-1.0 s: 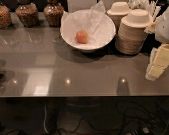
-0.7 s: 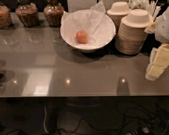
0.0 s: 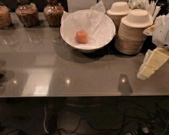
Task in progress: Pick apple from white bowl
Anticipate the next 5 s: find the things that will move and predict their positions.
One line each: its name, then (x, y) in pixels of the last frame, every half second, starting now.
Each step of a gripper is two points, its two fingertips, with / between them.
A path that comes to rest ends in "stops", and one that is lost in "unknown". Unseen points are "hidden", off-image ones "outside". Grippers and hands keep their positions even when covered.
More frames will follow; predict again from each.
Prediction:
robot gripper: (141, 78)/(144, 33) (124, 67)/(134, 28) (112, 53)/(123, 22) (103, 43)/(114, 15) (95, 37)/(104, 13) (91, 35)/(97, 15) (86, 34)/(91, 16) (82, 37)/(85, 21) (79, 41)/(82, 27) (79, 43)/(82, 29) (79, 45)/(82, 31)

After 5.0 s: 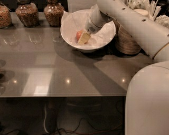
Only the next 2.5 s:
red apple: (82, 37) (82, 37) (82, 37) (86, 36) (91, 35) (94, 34)
robot gripper: (79, 45)/(82, 31) (80, 44)/(83, 33) (81, 43)/(82, 34) (86, 43)/(87, 33) (90, 42)/(92, 32) (93, 42)/(95, 31)

